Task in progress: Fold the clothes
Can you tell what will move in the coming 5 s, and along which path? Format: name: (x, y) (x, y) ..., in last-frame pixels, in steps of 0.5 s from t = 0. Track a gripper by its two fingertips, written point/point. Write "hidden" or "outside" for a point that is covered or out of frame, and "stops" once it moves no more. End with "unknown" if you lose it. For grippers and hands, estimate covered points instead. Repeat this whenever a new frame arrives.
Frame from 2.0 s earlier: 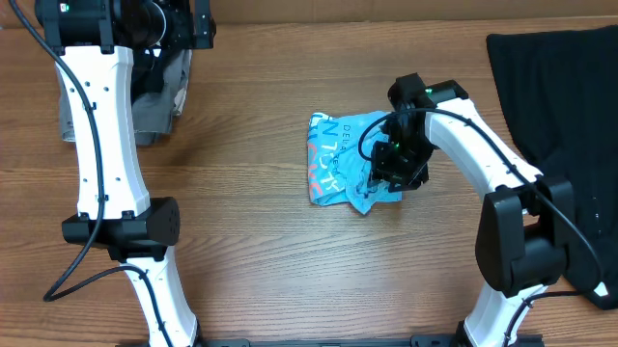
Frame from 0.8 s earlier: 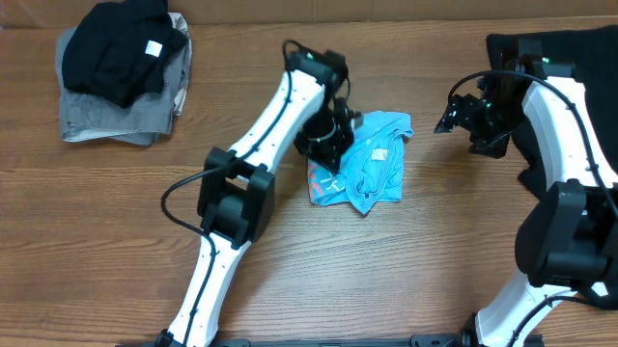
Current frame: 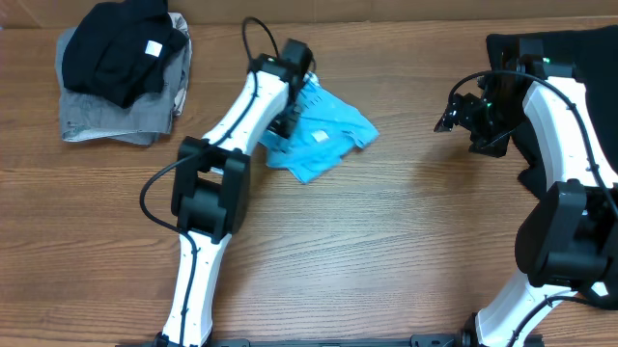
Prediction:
blue printed T-shirt: (311, 132) (300, 127) (299, 131) (298, 140) (298, 151) (298, 151) (298, 151) (298, 151) (295, 149) (290, 146) (280, 122)
robot's left gripper: (257, 120)/(280, 130) (279, 85)/(309, 108) (297, 113)/(323, 142) (302, 130)/(322, 156) (299, 139)/(323, 168) (304, 133)/(328, 163) (306, 150)/(326, 176) (306, 151)/(322, 176) (304, 152)/(320, 174) (309, 158)/(311, 160) (302, 157)/(303, 158)

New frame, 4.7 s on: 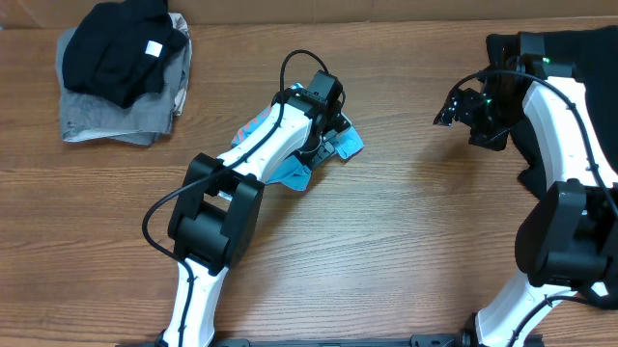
blue printed T-shirt: (288, 145) (276, 111) (235, 55) hidden hidden (44, 38) (85, 36) (133, 46) stops
robot's left gripper: (309, 159)/(310, 160) (294, 136)/(295, 137) (230, 40)/(232, 41) outside outside (31, 18)/(34, 19) (98, 24)/(101, 24) (143, 20)/(185, 30) (143, 17)/(187, 23) (160, 10)/(201, 5) (158, 12)/(201, 5)
robot's right gripper: (435, 123)/(469, 140) (435, 122)/(469, 139) (435, 122)/(469, 139) (433, 122)/(466, 140) (431, 124)/(463, 143) (431, 122)/(463, 143) (431, 122)/(463, 143) (430, 122)/(463, 143) (429, 121)/(465, 143) (463, 92)/(511, 112) (504, 106)/(566, 125)

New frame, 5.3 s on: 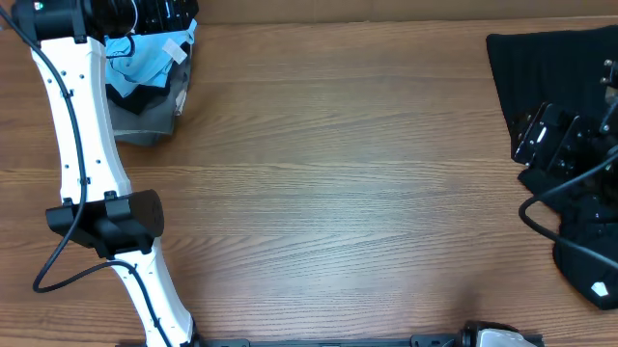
robot's left gripper: (151, 13)/(196, 6) (149, 14)/(195, 6) (149, 14)/(195, 6) (149, 14)/(194, 7) (149, 14)/(194, 7) (149, 14)/(194, 7) (150, 14)/(196, 6) (161, 4)/(222, 17) (159, 105)/(219, 118) (142, 187)/(198, 185) (157, 207)/(206, 202)
robot's right gripper: (509, 121)/(573, 140) (516, 92)/(584, 105) (460, 123)/(518, 119) (438, 189)/(487, 184) (440, 196)/(488, 193) stops

